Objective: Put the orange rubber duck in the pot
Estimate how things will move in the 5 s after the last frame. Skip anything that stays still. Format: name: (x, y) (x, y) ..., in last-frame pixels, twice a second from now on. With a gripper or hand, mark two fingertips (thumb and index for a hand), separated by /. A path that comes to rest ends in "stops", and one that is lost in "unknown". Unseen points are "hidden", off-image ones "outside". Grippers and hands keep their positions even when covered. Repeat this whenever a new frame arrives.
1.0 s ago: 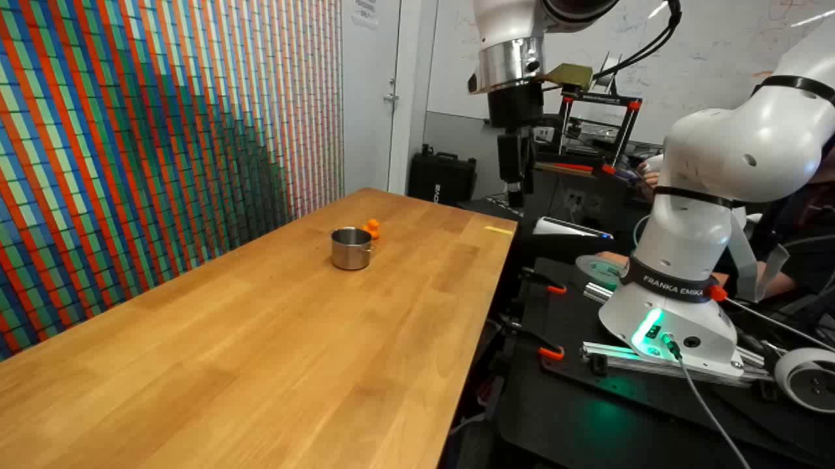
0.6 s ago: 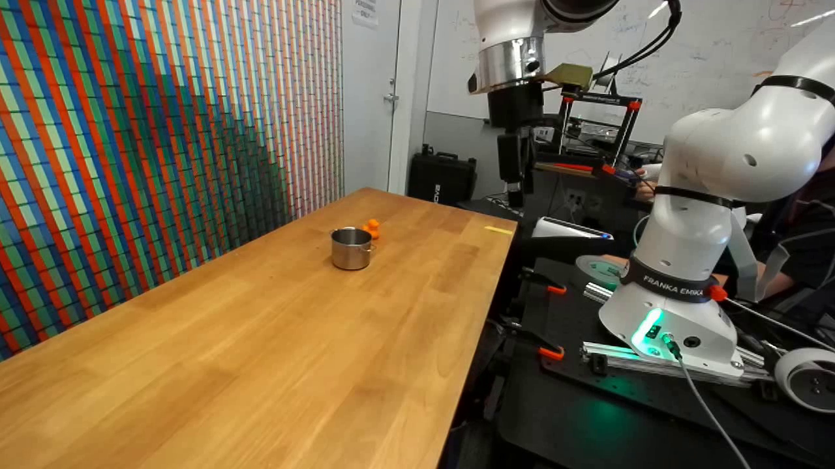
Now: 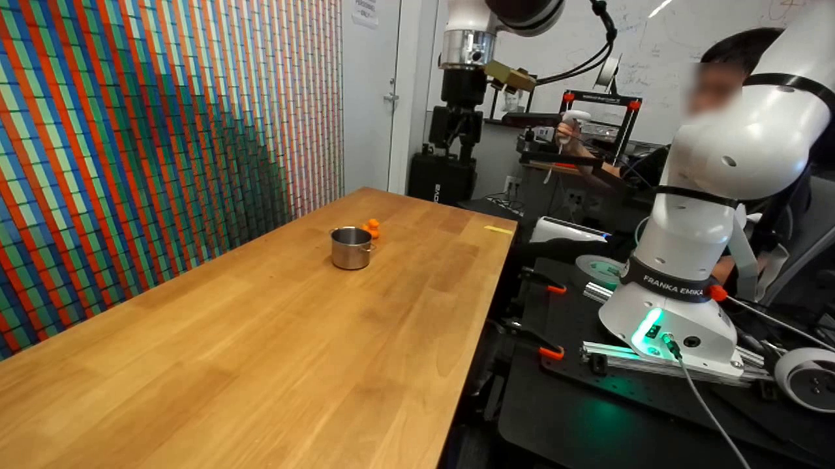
orange rubber duck: (372, 229) (372, 229) (372, 229) (372, 229) (372, 229) (372, 229) (373, 229) (373, 229) (364, 219) (355, 196) (356, 202)
operator's hand: (573, 121)/(560, 126) (530, 132)/(519, 139) (519, 141)/(509, 146) (527, 138)/(516, 143) (534, 149)/(523, 154) (540, 163)/(529, 168) (542, 167)/(531, 172) (545, 169)/(533, 174) (555, 138)/(543, 142) (557, 142)/(545, 146) (552, 158)/(540, 164)
gripper: (463, 166)/(442, 171) (417, 171)/(394, 176) (391, 186)/(375, 197) (375, 211)/(359, 221) (364, 207)/(346, 215) (374, 212)/(357, 220) (383, 222)/(367, 231) (381, 233)/(374, 238) (371, 226)/(363, 230) (362, 203)/(355, 206) (365, 213)/(357, 215)

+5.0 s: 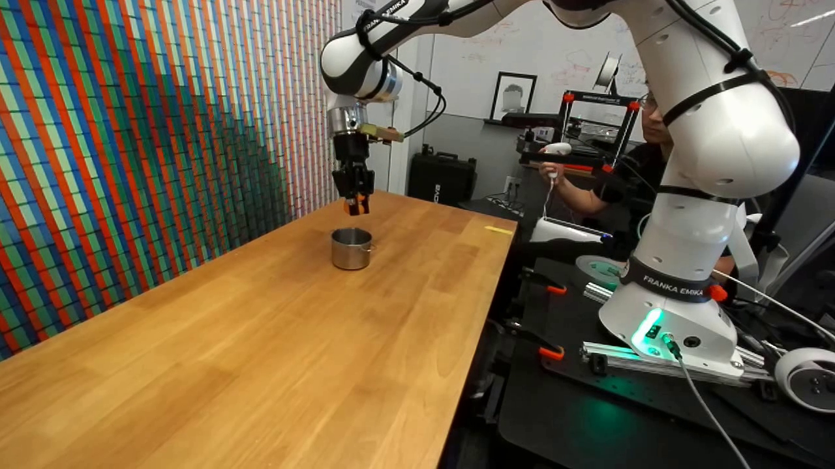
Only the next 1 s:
operator's hand: (552, 158)/(540, 164) (549, 142)/(538, 146) (565, 122)/(552, 129)
gripper: (365, 213)/(357, 215) (368, 218)/(350, 223) (364, 191)/(343, 197)

